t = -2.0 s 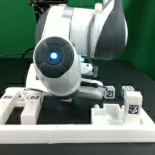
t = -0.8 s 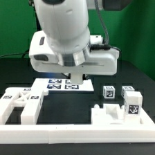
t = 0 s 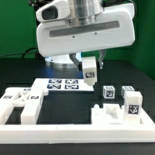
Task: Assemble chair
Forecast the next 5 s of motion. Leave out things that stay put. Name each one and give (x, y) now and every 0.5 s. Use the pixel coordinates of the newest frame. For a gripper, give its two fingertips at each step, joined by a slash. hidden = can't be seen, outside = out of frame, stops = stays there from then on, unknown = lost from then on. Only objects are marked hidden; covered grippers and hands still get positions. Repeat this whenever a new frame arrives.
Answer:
white chair leg: (90, 71) (92, 76) (97, 81) (103, 87) (103, 96) (101, 104) (99, 104) stops
gripper: (83, 71)/(95, 69) (86, 71)/(99, 71) (87, 74)/(100, 74) (96, 82)/(110, 82) (94, 94)/(108, 93) (93, 99)/(107, 100) (85, 99)/(114, 100) (84, 99)/(115, 99) (84, 95)/(115, 92) (83, 99)/(114, 97) (92, 98)/(105, 99)

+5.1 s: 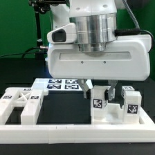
white chair leg: (99, 104) (102, 105) (104, 105) (106, 106) (105, 106) (104, 106) (106, 106) stops
white chair leg: (132, 107) (134, 108) (136, 108) (138, 108) stops
gripper: (93, 98)/(106, 99) (102, 98)/(106, 102) (96, 97)/(114, 102) (91, 98)/(121, 100) (93, 101)/(116, 101) (101, 99)/(110, 102) (107, 98)/(109, 102) (93, 98)/(116, 102) (88, 101)/(120, 102) (96, 102)/(112, 103) (100, 100)/(108, 104)

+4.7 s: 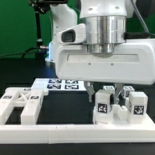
gripper: (97, 102)/(110, 103) (102, 100)/(106, 104) (99, 99)/(107, 105) (89, 99)/(115, 104) (88, 101)/(120, 102) (97, 101)/(110, 103) (101, 99)/(106, 103) (105, 99)/(104, 104) (102, 100)/(124, 106) (93, 102)/(123, 105) (101, 103)/(113, 105)

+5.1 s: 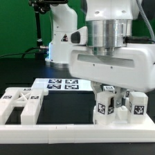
white chair leg: (105, 108) (104, 108) (101, 107) (101, 107) (101, 107) (101, 107) (101, 107) (101, 107) (101, 107) (101, 106) (100, 105)
white chair leg: (138, 108) (137, 108) (134, 108) (134, 108) (134, 108) (134, 108) (134, 108) (134, 108) (134, 108) (134, 107) (132, 107)
gripper: (102, 102)/(113, 105) (106, 102)/(106, 106) (104, 101)/(103, 106) (103, 83)/(107, 90) (104, 83)/(113, 89) (99, 79)/(121, 83) (94, 81)/(122, 83) (79, 86)/(109, 88) (74, 95)/(103, 96) (78, 112)/(106, 114) (80, 117)/(102, 119)

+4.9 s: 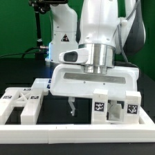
white chair leg: (100, 105) (100, 105) (100, 105) (93, 101) (72, 86) (64, 80) (66, 86) (67, 91) (65, 100) (64, 105) (64, 109)
white chair seat: (115, 116) (114, 116) (114, 116) (106, 113) (85, 100) (78, 89) (81, 85) (81, 84) (76, 84) (77, 87) (77, 91)
white chair leg: (132, 107) (132, 106) (132, 106) (125, 103) (104, 90) (95, 82) (96, 86) (97, 90) (93, 96) (92, 104) (91, 108)
gripper: (78, 116)/(104, 119) (89, 117)/(92, 118) (90, 117)/(92, 117) (87, 115)/(88, 115) (53, 89)/(55, 89) (58, 88)/(60, 88) (62, 82)/(63, 82) (61, 78)/(63, 78) (55, 85)/(56, 84) (56, 87)/(58, 87) (56, 90)/(58, 90)

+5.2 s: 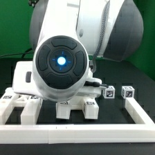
gripper: (56, 90)/(58, 90) (46, 90)/(67, 92) (44, 90)/(69, 92) (43, 91)/(68, 93) (36, 90)/(64, 91) (15, 85)/(46, 85) (12, 87)/(42, 88) (9, 92)/(38, 91) (12, 100)/(40, 100) (13, 104)/(40, 104) (15, 104)/(42, 104)

